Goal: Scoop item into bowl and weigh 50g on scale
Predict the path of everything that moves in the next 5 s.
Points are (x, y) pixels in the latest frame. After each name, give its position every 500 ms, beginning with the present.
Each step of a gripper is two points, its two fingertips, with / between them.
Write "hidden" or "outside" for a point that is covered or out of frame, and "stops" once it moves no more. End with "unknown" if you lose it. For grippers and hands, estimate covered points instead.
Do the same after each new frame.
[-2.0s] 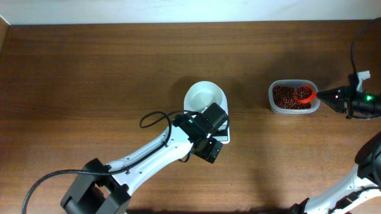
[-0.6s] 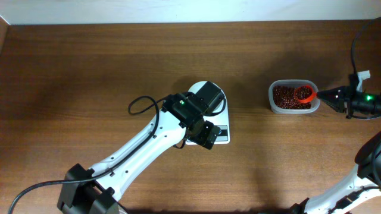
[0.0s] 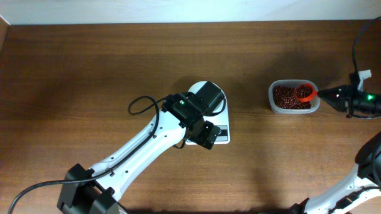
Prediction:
red measuring scoop: (307, 93) (304, 89) (274, 86) (252, 85) (234, 85) (217, 85) (216, 86) (215, 86) (213, 86) (210, 84) (206, 83)
robot's right gripper: (318, 93)/(318, 94) (314, 90)/(314, 90) (289, 85)/(289, 85) (253, 85)/(253, 85) (225, 86)/(225, 86) (225, 83)/(225, 83) (223, 84)/(223, 84) (221, 85)/(221, 85) (219, 86)/(219, 85) (217, 82)/(217, 82) (214, 82)/(214, 81)

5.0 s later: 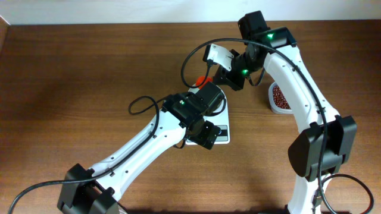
red measuring scoop: (206, 83) (210, 77) (220, 74) (282, 80) (298, 99) (301, 95) (296, 89) (288, 83) (238, 83) (218, 83) (213, 88)
robot's right gripper: (214, 82)/(214, 81) (214, 78)/(214, 78) (229, 70)/(230, 70) (292, 77)/(292, 77) (300, 95)/(300, 95) (308, 92)/(308, 92) (306, 89)/(306, 89) (302, 83)/(302, 83) (245, 80)/(246, 80) (225, 78)/(225, 78) (219, 90)/(219, 90)

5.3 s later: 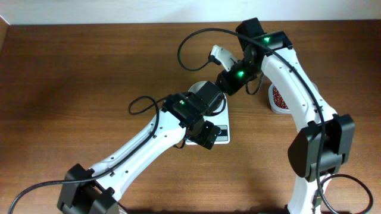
red measuring scoop: (211, 92) (208, 89) (209, 87) (209, 88) (208, 89) (208, 89) (209, 88) (214, 82) (233, 78) (283, 81) (300, 84)
robot's right gripper: (215, 90)/(215, 90) (214, 87)/(214, 87) (218, 85)/(218, 85) (217, 86)/(217, 86) (216, 88)/(216, 88) (215, 89)/(215, 89) (216, 87)/(216, 87) (213, 85)/(214, 85) (246, 70)/(246, 70) (295, 80)/(295, 80) (303, 77)/(303, 77)

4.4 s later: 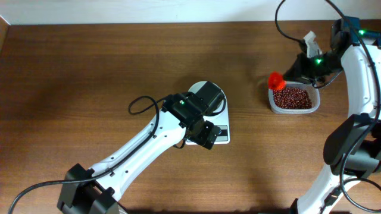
red measuring scoop: (278, 80) (296, 83) (301, 90) (298, 91) (293, 87) (265, 81) (220, 81) (213, 84) (207, 87) stops
robot's right gripper: (284, 78)/(284, 78) (302, 75)/(302, 75) (301, 82)/(301, 82) (296, 84)/(296, 84) (301, 81)/(301, 81) (275, 75)/(275, 75) (228, 76)/(228, 76) (217, 81)/(217, 81) (211, 87)/(211, 87) stops

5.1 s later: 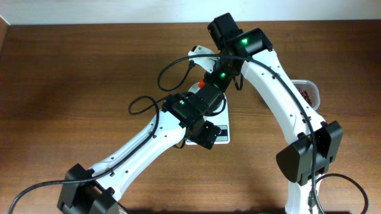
red measuring scoop: (206, 87) (206, 84) (240, 71) (242, 71) (237, 69) (214, 84) (207, 87) (205, 87) (204, 88) (204, 90) (203, 94)
robot's right gripper: (209, 83)/(209, 83) (210, 80)/(210, 80) (244, 65)/(244, 65) (246, 66)/(246, 66) (243, 63)/(243, 63) (217, 79)/(217, 79) (209, 91)/(209, 91) (209, 90)/(209, 90) (208, 85)/(208, 84) (209, 90)/(209, 90) (206, 96)/(206, 96)

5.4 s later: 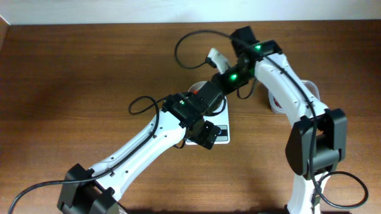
red measuring scoop: (202, 93) (209, 90) (213, 92) (210, 92) (209, 89) (208, 87) (208, 84) (211, 79) (211, 78) (216, 78) (211, 79)
robot's right gripper: (208, 92)/(208, 92) (215, 83)/(216, 83) (219, 88)/(219, 88) (212, 85)/(212, 85) (212, 84)/(212, 84) (212, 85)/(212, 85) (210, 84)/(210, 84) (218, 76)/(219, 76) (218, 74)/(218, 74) (221, 79)/(221, 79) (215, 79)/(215, 79)

